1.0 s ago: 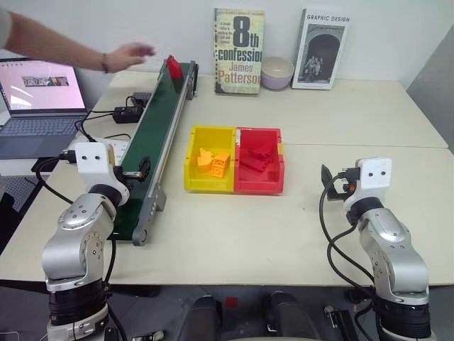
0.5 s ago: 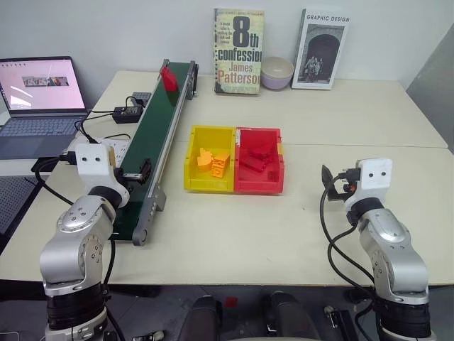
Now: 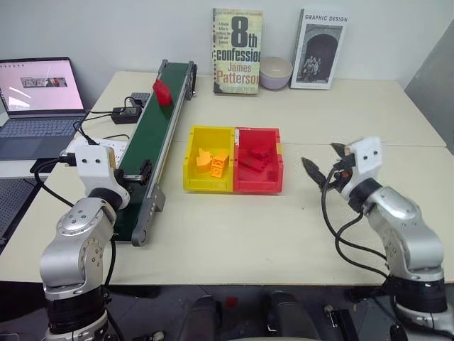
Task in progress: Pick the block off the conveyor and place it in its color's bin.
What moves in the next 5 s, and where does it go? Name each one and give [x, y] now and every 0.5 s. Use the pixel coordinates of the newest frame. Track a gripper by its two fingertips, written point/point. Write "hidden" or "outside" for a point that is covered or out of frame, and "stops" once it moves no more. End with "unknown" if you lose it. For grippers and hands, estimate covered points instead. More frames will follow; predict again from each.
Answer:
red block: [162, 92] [157, 108] [149, 126] [141, 145] [139, 153] [140, 143] [229, 135] [243, 150] [249, 162] [254, 172] [258, 172]
left gripper: [110, 158]/[149, 161] [113, 151]/[151, 155] [119, 146]/[157, 152] [127, 145]/[162, 154] [131, 147]/[156, 152] [140, 131]/[157, 134] [243, 131]/[250, 142] [244, 129]/[254, 143] [235, 119]/[250, 136] [209, 114]/[229, 132] [145, 157]/[172, 170]
right gripper: [302, 158]/[331, 143] [261, 173]/[275, 143] [253, 178]/[265, 146] [254, 178]/[268, 146] [254, 177]/[269, 146] [255, 171]/[272, 142] [286, 170]/[312, 150] [285, 174]/[312, 153] [283, 174]/[310, 153] [289, 165]/[315, 146] [299, 171]/[324, 154]

